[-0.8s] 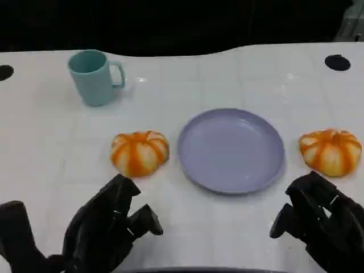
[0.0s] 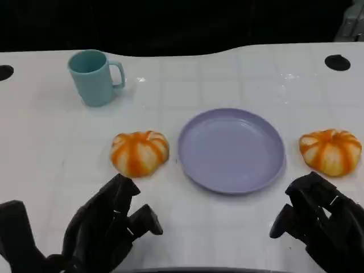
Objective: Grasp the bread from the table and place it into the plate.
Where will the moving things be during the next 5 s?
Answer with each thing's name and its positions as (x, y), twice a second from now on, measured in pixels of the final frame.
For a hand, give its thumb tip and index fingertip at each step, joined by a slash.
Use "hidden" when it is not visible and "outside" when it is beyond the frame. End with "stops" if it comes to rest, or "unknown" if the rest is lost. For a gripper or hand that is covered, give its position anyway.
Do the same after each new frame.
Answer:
orange striped bread roll: (140, 154) (140, 154) (140, 154) (140, 154) (140, 154) (140, 154) (140, 152) (141, 151) (140, 144) (146, 119) (176, 111)
left black robot hand: (159, 232)/(137, 192) (163, 201)/(158, 162) (162, 181)/(163, 127) (146, 177)/(165, 115) (141, 175)/(159, 124) (138, 171)/(157, 127) (136, 168)/(150, 127) (138, 167)/(151, 131) (139, 160)/(149, 131) (145, 137)/(152, 109) (172, 130)/(180, 102)
right black robot hand: (274, 235)/(288, 192) (270, 231)/(285, 188) (269, 227)/(283, 185) (269, 229)/(283, 186) (270, 230)/(284, 187) (271, 232)/(284, 190) (271, 234)/(285, 191) (271, 235)/(286, 193) stops

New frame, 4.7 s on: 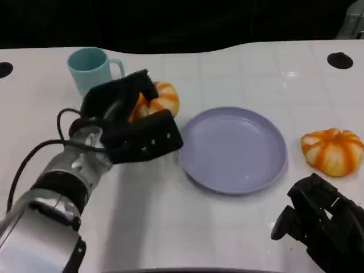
orange striped bread roll: (151, 105) (193, 115) (235, 125) (237, 142) (233, 153) (229, 157) (230, 159) stops
left black robot hand: (149, 124)/(155, 96) (188, 133)/(198, 106) (227, 143)/(241, 115) (230, 154)/(244, 123) (226, 159)/(244, 119) (216, 146)/(238, 103) (213, 116)/(226, 85) (206, 131)/(201, 91) (172, 188)/(154, 146) (164, 216)/(141, 175) (162, 236)/(140, 194)
right black robot hand: (275, 237)/(289, 194) (271, 237)/(286, 195) (268, 238)/(283, 196) (266, 241)/(281, 198) (266, 241)/(281, 198) (268, 238)/(283, 195) (268, 237)/(283, 194) (268, 236)/(283, 194) (269, 236)/(283, 193) (270, 237)/(284, 194) (273, 240)/(287, 197)

